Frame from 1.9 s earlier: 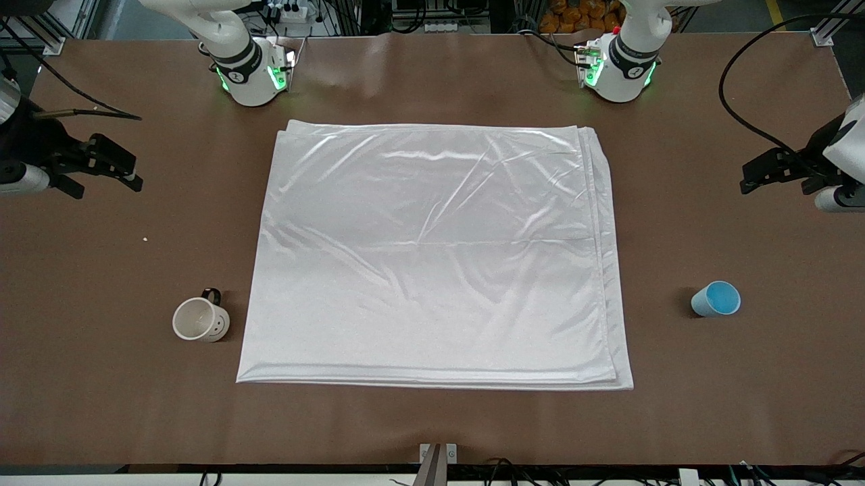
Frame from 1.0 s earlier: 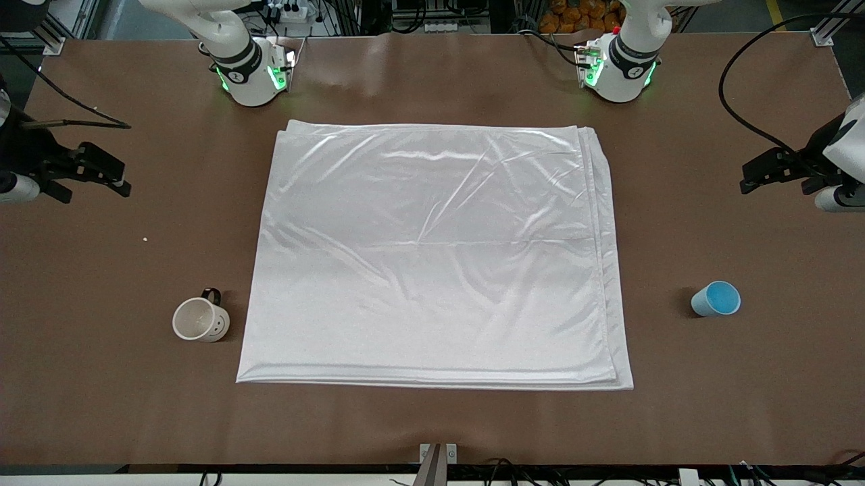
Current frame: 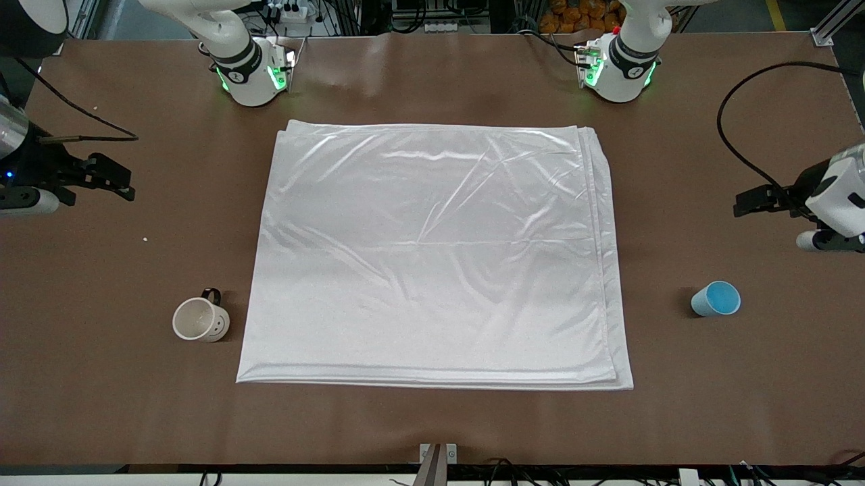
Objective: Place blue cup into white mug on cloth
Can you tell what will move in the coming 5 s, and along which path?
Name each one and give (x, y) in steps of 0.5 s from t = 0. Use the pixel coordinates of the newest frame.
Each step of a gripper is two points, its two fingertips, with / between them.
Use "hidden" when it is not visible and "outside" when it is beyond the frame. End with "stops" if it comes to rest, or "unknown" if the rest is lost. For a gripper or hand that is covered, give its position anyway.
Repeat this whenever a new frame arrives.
white mug with black handle: (201, 317) (201, 317) (201, 317) (201, 317) (201, 317) (203, 323) (191, 327) (254, 302) (393, 277) (481, 243) (496, 229)
blue cup: (716, 300) (716, 300) (716, 300) (716, 300) (716, 300) (718, 301) (726, 309) (730, 305) (689, 305) (657, 305) (631, 300)
left gripper: (131, 200)/(135, 190) (154, 221)/(158, 212) (191, 267)/(193, 258) (215, 301)/(218, 292) (214, 304)/(216, 294) (212, 309)/(215, 300) (201, 309)/(204, 300) (268, 282)/(270, 273) (407, 258)/(408, 250) (489, 227)/(489, 219) (501, 215)/(501, 207)
right gripper: (735, 216)/(734, 207) (737, 263)/(737, 255) (734, 293)/(734, 285) (729, 302)/(729, 293) (714, 305)/(714, 296) (722, 305)/(722, 300) (729, 311)/(729, 304) (735, 305)/(735, 298) (695, 306)/(695, 300) (661, 306)/(660, 300) (634, 302)/(632, 296)

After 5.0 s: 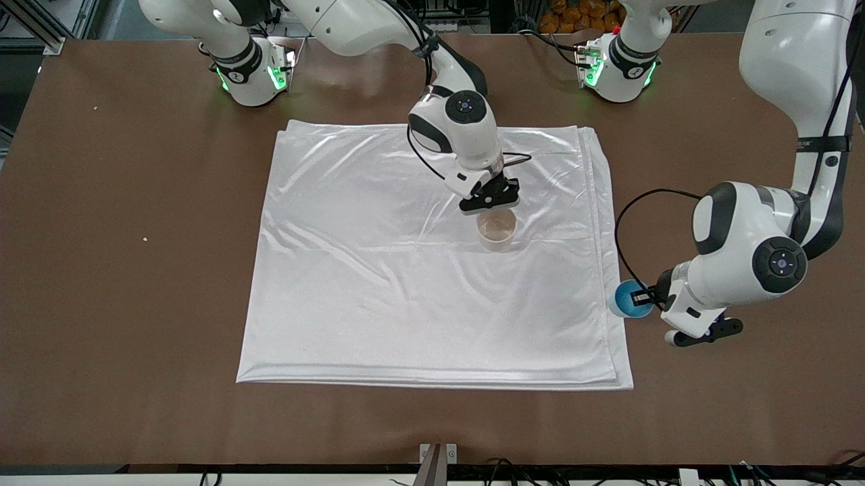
blue cup: (631, 300) (592, 287) (552, 273) (517, 252) (498, 240) (493, 239) (498, 240) stops
left gripper: (501, 215)/(501, 207) (502, 217)/(501, 207) (497, 217)/(496, 207) (434, 205)/(435, 196) (308, 199)/(311, 189) (197, 195)/(201, 185) (139, 196)/(143, 186) (126, 200)/(130, 190) (128, 203)/(132, 193) (131, 205)/(135, 196) (134, 208)/(138, 198)
right gripper: (634, 302)/(632, 296) (593, 291)/(592, 284) (551, 276)/(549, 270) (514, 256)/(512, 250) (494, 245)/(491, 240) (489, 248)/(487, 241) (489, 255)/(486, 246) (489, 265)/(485, 255) (584, 304)/(580, 294) (714, 305)/(711, 293) (729, 272)/(726, 260)

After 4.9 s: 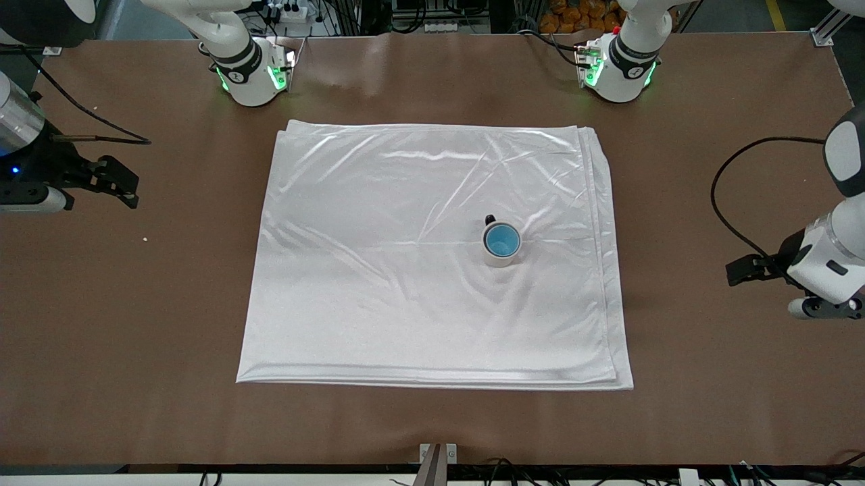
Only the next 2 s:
right gripper: (730, 285)/(727, 273) (726, 219)/(724, 207) (727, 178)/(726, 166) (737, 174)/(734, 164) (741, 173)/(738, 163)

